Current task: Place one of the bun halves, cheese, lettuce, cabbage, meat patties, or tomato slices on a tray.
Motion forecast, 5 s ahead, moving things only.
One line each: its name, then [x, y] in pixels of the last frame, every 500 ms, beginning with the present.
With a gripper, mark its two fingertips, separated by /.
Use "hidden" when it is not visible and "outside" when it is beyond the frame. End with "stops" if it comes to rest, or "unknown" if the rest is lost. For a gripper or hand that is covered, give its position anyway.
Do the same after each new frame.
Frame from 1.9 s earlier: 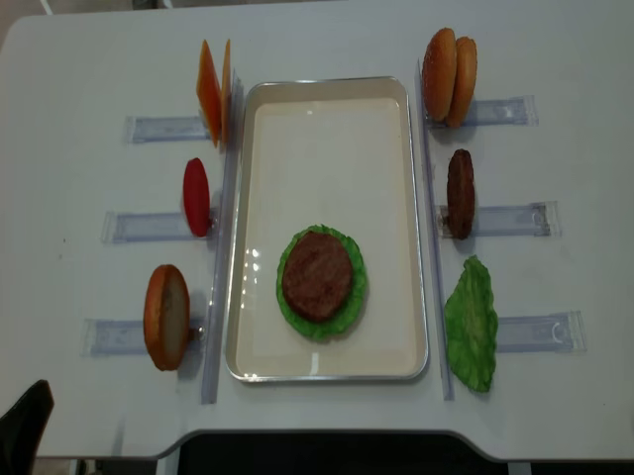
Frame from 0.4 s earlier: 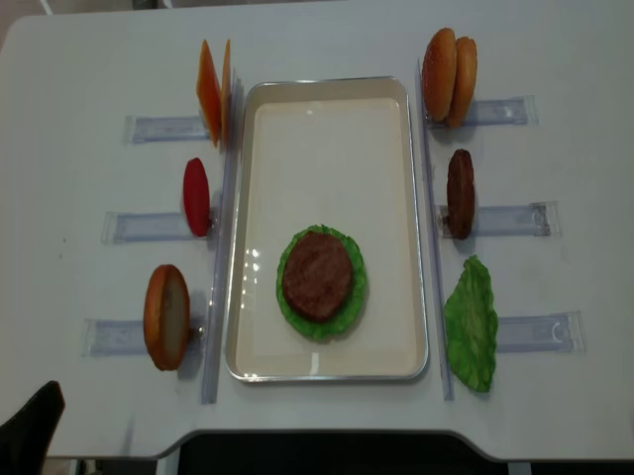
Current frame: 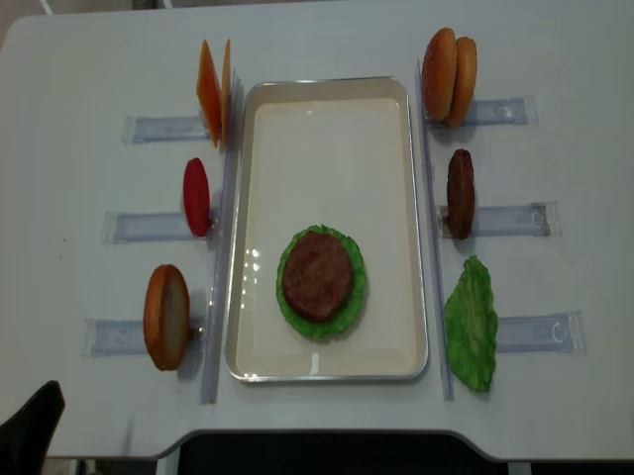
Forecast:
black robot gripper: [56, 383]/[0, 398] [58, 365]/[0, 382] [59, 311]/[0, 327] [73, 199]/[0, 210] [84, 115]/[13, 126] [87, 74]/[17, 82] [105, 52]/[45, 60] [124, 31]/[72, 38] [149, 14]/[105, 21] [197, 13]/[153, 19] [221, 23]/[176, 27]

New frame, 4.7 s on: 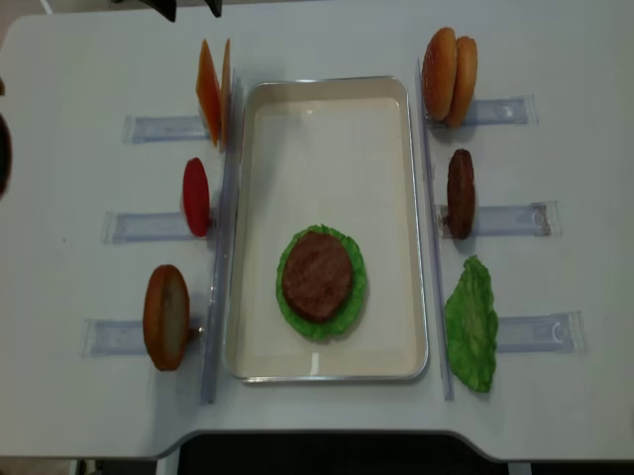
orange cheese slice: [226, 94] [226, 94] [226, 94] [226, 94] [226, 94] [226, 94] [226, 94] [226, 94] [225, 91] [224, 83] [223, 74]
black robot gripper: [218, 17]/[173, 21] [222, 26]/[178, 30] [232, 42]/[188, 44] [244, 57]/[200, 57] [244, 63]/[201, 63] [248, 77]/[206, 76] [249, 86]/[210, 85] [241, 88]/[211, 86] [237, 85]/[213, 85] [231, 76]/[215, 76] [225, 66]/[216, 67]

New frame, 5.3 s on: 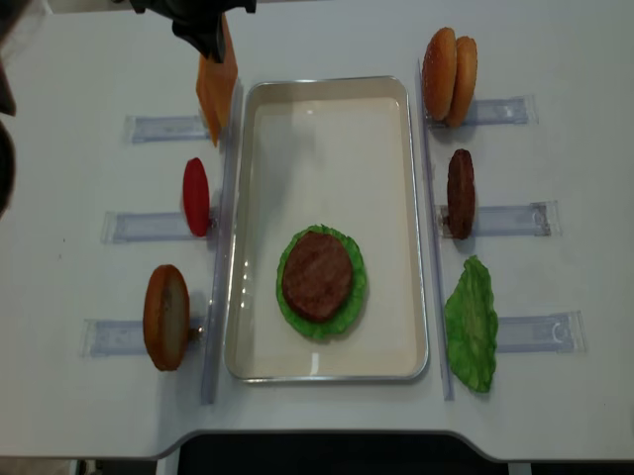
orange cheese slice: [222, 69] [229, 107] [236, 144] [276, 187] [315, 225] [316, 237] [322, 244] [333, 247] [332, 253] [329, 255] [329, 262]
black robot gripper: [222, 60]/[217, 61] [228, 97]/[222, 98] [234, 133]/[226, 136] [271, 176]/[264, 180] [308, 216]/[301, 220] [309, 231]/[303, 234] [315, 238]/[309, 241] [325, 242]/[319, 245] [326, 248]/[320, 251] [322, 251]/[316, 254] [319, 256]/[314, 259]

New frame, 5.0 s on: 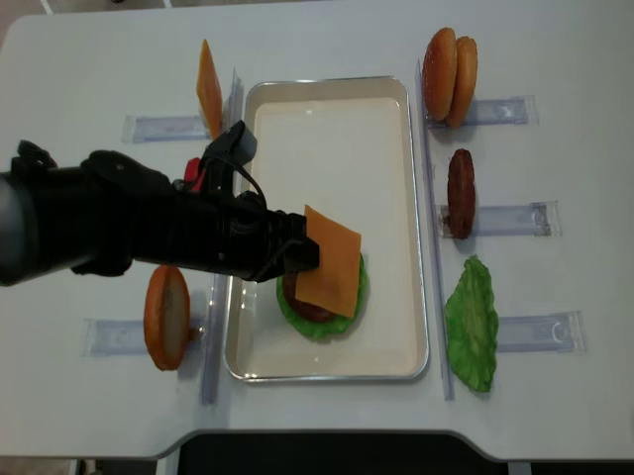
orange cheese slice: [329, 262] [327, 264] [326, 266] [324, 267] [323, 269] [322, 274] stops
black robot gripper: [319, 256]/[314, 259] [317, 259]/[312, 262] [314, 261]/[309, 264] [313, 262]/[308, 265] [317, 261]/[302, 269] [310, 257]/[291, 272] [277, 265]/[250, 275] [237, 276]/[203, 280] [202, 305]/[142, 297] [169, 274]/[105, 265] [86, 240]/[16, 242]

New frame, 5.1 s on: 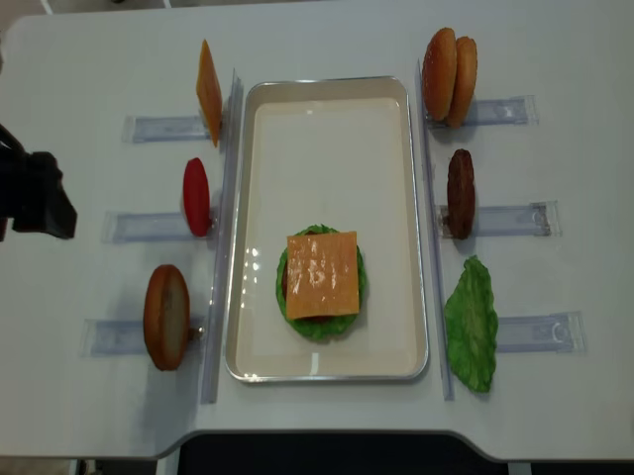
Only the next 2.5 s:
black robot gripper: [70, 235]/[0, 238] [53, 256]/[0, 267] [37, 346]/[0, 361] [56, 399]/[0, 414] [51, 387]/[0, 403] [49, 383]/[0, 398]

